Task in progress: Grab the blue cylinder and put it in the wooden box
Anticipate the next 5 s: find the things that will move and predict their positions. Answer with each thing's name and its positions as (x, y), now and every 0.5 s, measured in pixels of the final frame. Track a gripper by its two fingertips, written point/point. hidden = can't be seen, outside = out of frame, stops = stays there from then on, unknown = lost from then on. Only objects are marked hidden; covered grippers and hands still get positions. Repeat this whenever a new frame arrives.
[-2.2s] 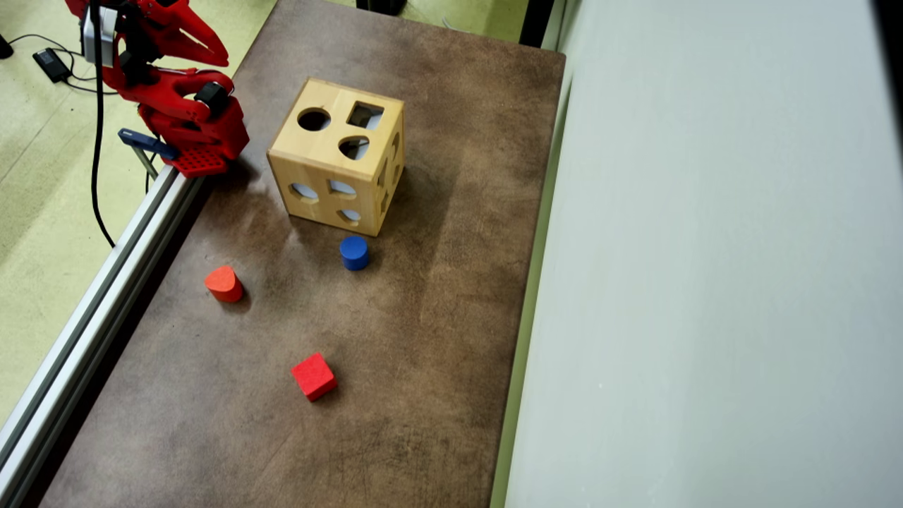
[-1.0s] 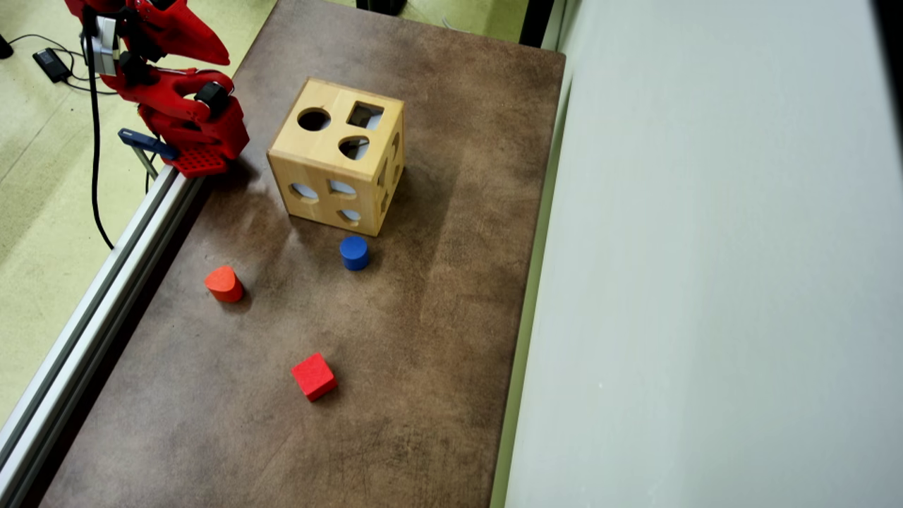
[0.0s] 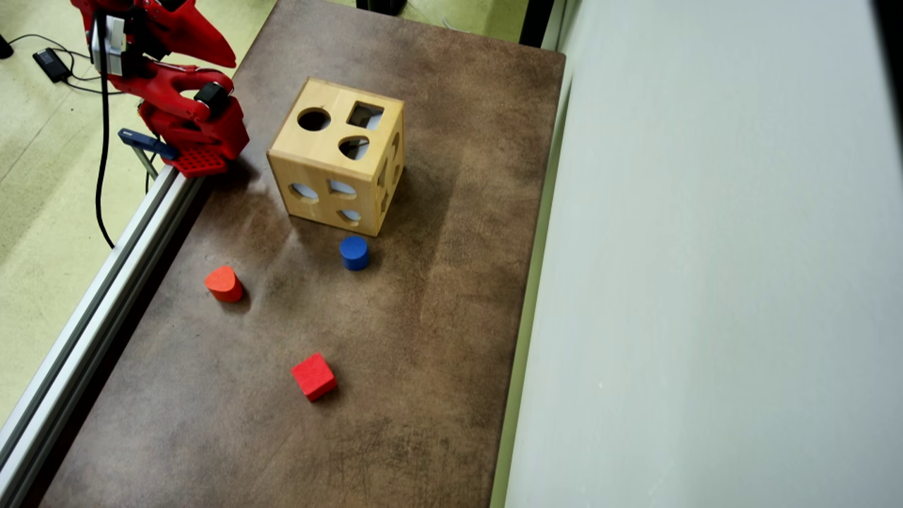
blue cylinder: (354, 253) (354, 253) (354, 253) (354, 253) (354, 253) (354, 253) (355, 253) (356, 253) (356, 253) (341, 286) (326, 317)
gripper: (249, 65)/(248, 66) (313, 129)/(312, 130) (325, 235)/(323, 236) (330, 236)/(329, 238) (333, 236)/(330, 242) (328, 234)/(311, 266) (331, 246)/(315, 278) (341, 239)/(328, 271) (340, 242)/(328, 274) (347, 246)/(344, 254) (349, 247)/(349, 248)

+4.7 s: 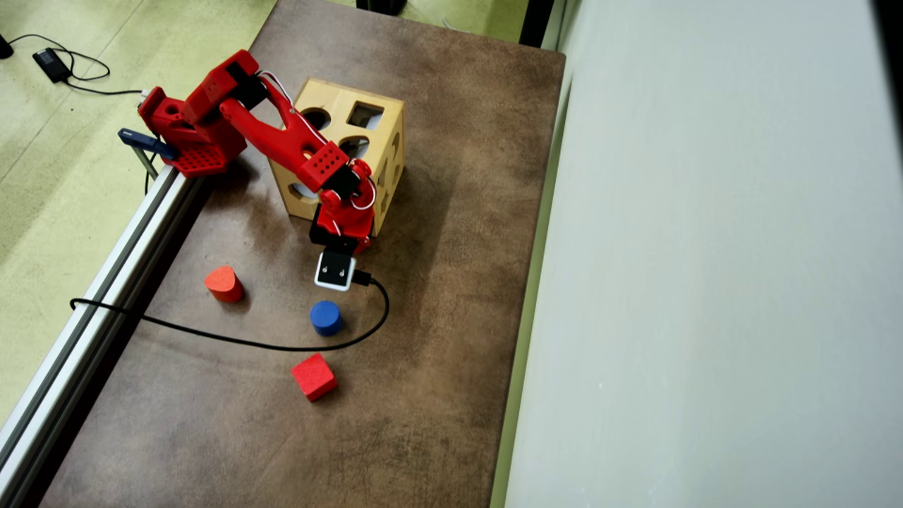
blue cylinder: (326, 317) (326, 317) (326, 317) (326, 317) (326, 317) (326, 318) (327, 320) (331, 324) (334, 292) (332, 227) (342, 133)
gripper: (349, 247)/(349, 248) (349, 247)/(344, 261) (313, 253)/(293, 283) (308, 288)/(282, 316) (312, 302)/(286, 329) (313, 304)/(284, 328) (319, 315)/(291, 336) (320, 317)/(305, 329) (328, 297)/(314, 310) (322, 227)/(307, 241) (343, 114)/(338, 129)

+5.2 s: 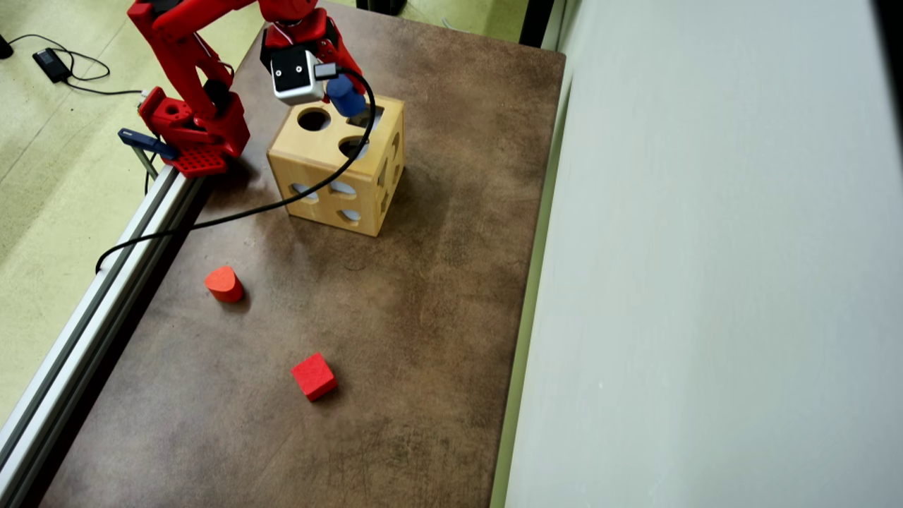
blue cylinder: (346, 96) (312, 103) (308, 110) (310, 113) (313, 114) (312, 114) hidden hidden hidden hidden hidden
gripper: (337, 99)/(334, 114) (303, 102)/(300, 118) (297, 107)/(294, 122) (297, 113)/(293, 128) (298, 115)/(295, 130) (298, 115)/(289, 143) (281, 79)/(264, 120) (242, 47)/(219, 85) (242, 47)/(230, 69) (240, 46)/(240, 47) (236, 54)/(235, 55)

